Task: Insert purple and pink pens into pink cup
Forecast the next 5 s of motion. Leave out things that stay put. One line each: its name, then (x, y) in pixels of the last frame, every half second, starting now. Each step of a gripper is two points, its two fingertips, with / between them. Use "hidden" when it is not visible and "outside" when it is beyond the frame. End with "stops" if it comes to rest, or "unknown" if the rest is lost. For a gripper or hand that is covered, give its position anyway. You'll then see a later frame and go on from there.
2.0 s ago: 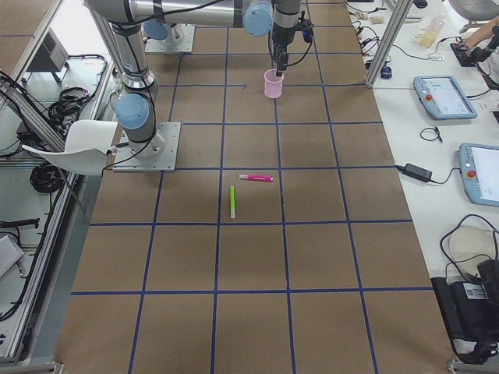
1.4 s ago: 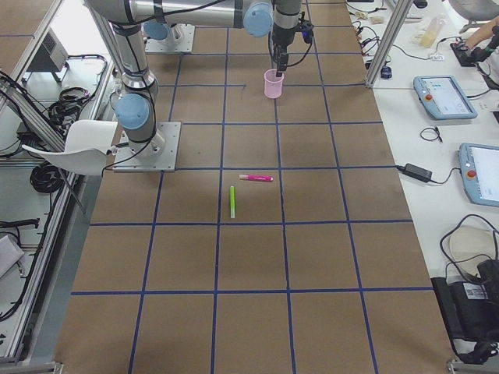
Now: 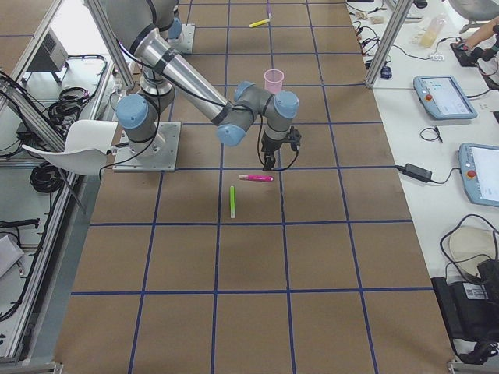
pink pen: (256, 178) (256, 178) (256, 178) (257, 178) (259, 175) (266, 133) (272, 92) (277, 62) (281, 60) (281, 64) (279, 69)
robot's left gripper: outside outside outside (277, 2)/(263, 4) (275, 8)/(262, 9) (274, 11)/(264, 12) (272, 12)/(267, 12) (271, 10)/(269, 10) (273, 2)/(271, 2) outside outside
robot's right gripper: (264, 152)/(265, 170) (263, 165)/(265, 183) (263, 170)/(265, 186) (263, 175)/(264, 184) (268, 177)/(268, 180) (285, 135)/(286, 138) (290, 77)/(291, 80) (282, 55)/(284, 58) (286, 53)/(288, 56) (284, 59)/(285, 61) (288, 63)/(289, 65)

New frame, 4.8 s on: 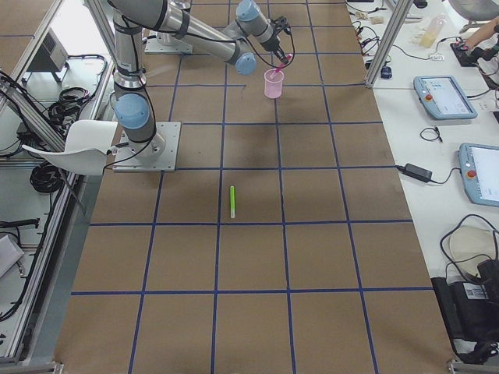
pink pen: (281, 66) (278, 72) (276, 78) (275, 81) stops
purple pen: hidden hidden (280, 1) hidden hidden hidden hidden (270, 74) (271, 77) stops
robot's left gripper: outside outside outside (276, 4)/(274, 4) (275, 19)/(272, 20) (270, 43)/(267, 44) (270, 57)/(267, 58) (269, 65)/(266, 66) (269, 68)/(266, 69) (270, 69)/(266, 70) (280, 54)/(263, 61)
robot's right gripper: (286, 61)/(288, 63) (287, 64)/(289, 66) (286, 61)/(291, 71) (287, 67)/(290, 82) (279, 67)/(281, 81) (273, 63)/(275, 78) (272, 61)/(274, 75) (272, 63)/(274, 77) stops

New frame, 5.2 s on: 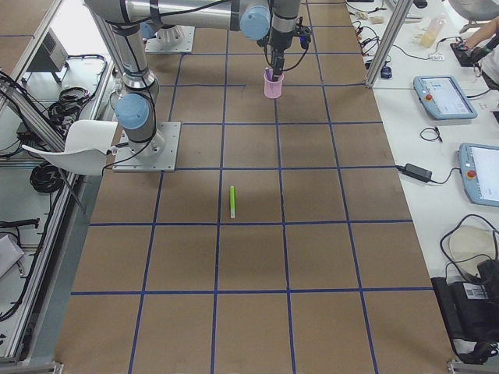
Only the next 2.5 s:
robot's left gripper: (283, 43)/(267, 52) (287, 8)/(273, 19) outside outside outside outside
robot's right gripper: (273, 66)/(275, 81) (273, 64)/(274, 79) (273, 58)/(274, 74) (273, 57)/(274, 73) stops

